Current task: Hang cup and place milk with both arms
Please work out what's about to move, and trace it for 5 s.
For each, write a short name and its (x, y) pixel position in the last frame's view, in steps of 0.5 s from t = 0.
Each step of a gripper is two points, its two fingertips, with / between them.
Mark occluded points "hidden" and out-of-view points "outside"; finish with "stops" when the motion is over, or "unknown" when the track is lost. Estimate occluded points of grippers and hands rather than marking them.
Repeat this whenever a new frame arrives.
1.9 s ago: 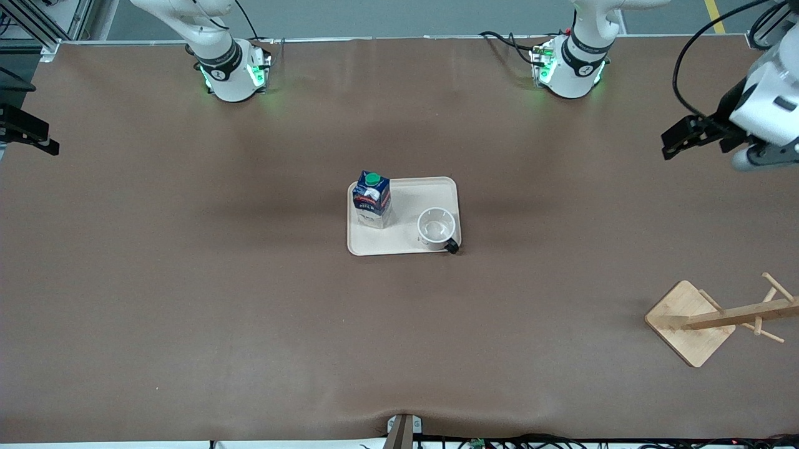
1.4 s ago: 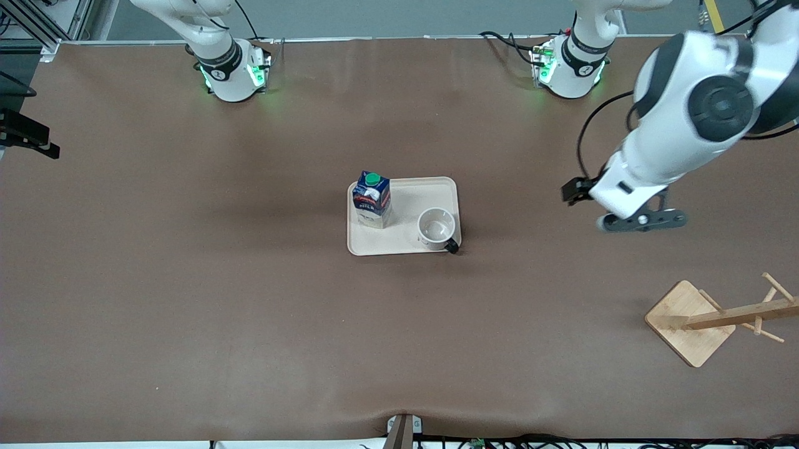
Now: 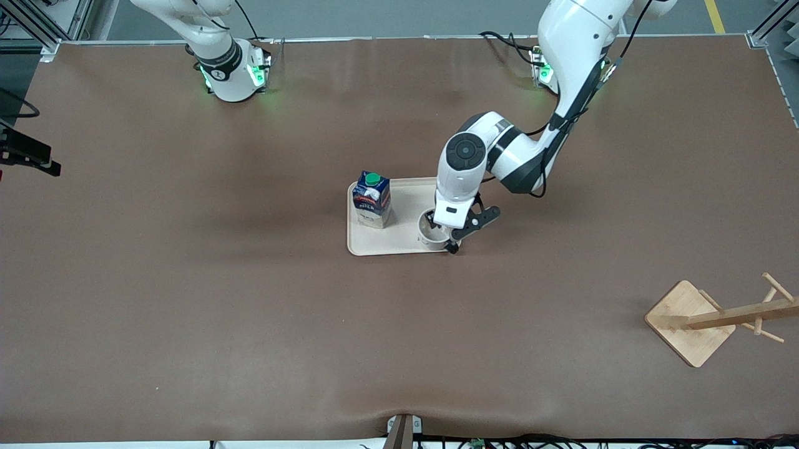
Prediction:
white smiley mug with black handle: (437, 228) (461, 233) (486, 237) (516, 240) (585, 233) (654, 227) (707, 225) (728, 233) (736, 236) (746, 241) (755, 244)
robot's left gripper: (437, 225)/(457, 214) (438, 225)/(440, 223) (454, 228)/(455, 227) (530, 237)/(532, 236) (607, 232)/(610, 231) (683, 231)/(686, 231) (742, 236)/(745, 236) (750, 246)/(753, 247) (766, 248)/(769, 249) (772, 256)/(775, 257) (779, 260)/(782, 261)
robot's right gripper: (3, 177)/(58, 171) (8, 190)/(60, 185) (42, 205)/(87, 201) (81, 185)/(118, 189) (99, 177)/(132, 191) (138, 173)/(173, 189) (238, 172)/(274, 190) (342, 168)/(374, 187) (353, 175)/(384, 195) (353, 179)/(382, 197) (361, 187)/(379, 201)

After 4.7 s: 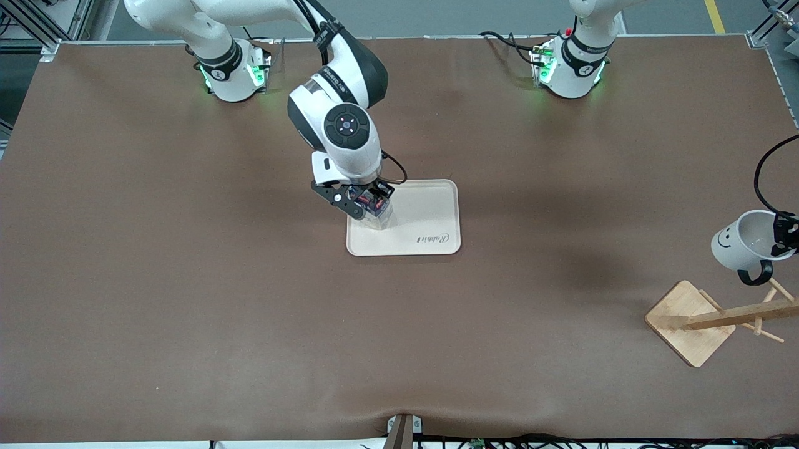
white smiley mug with black handle: (749, 243) (758, 244) (763, 248) (748, 306) (751, 284) (750, 284) (750, 284) (750, 284) (750, 284) (750, 285) (746, 291)
blue and white milk carton: (372, 201) (367, 211) (310, 211) (235, 224) (192, 225) (152, 222) (163, 211) (170, 204) (174, 199) stops
robot's left gripper: (774, 257)/(777, 259) (783, 259)/(786, 260) (790, 263)/(793, 264) (771, 264)/outside (728, 258)/(777, 264) (705, 248)/(754, 249) (711, 223)/(762, 224) (701, 193)/(757, 194) (682, 167)/(737, 169) (683, 155)/(739, 155) (689, 147)/(745, 147)
robot's right gripper: (357, 182)/(379, 196) (348, 192)/(365, 208) (282, 195)/(299, 208) (198, 210)/(218, 219) (150, 216)/(170, 223) (109, 217)/(129, 220) (128, 205)/(147, 208) (140, 195)/(158, 199) (138, 191)/(167, 197) (128, 183)/(163, 190) (76, 188)/(119, 192)

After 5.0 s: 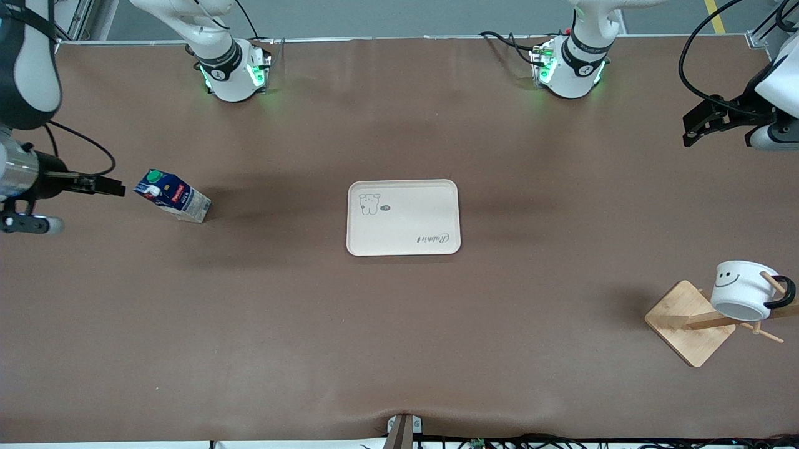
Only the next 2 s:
robot's left gripper: (688, 148)/(744, 148) (683, 144)/(738, 145) (679, 138)/(733, 139) (683, 129)/(737, 129) (681, 138)/(735, 139)
robot's right gripper: (81, 186)/(124, 191) (50, 198)/(97, 201) (35, 184)/(85, 187) outside/(44, 182) outside/(46, 177)

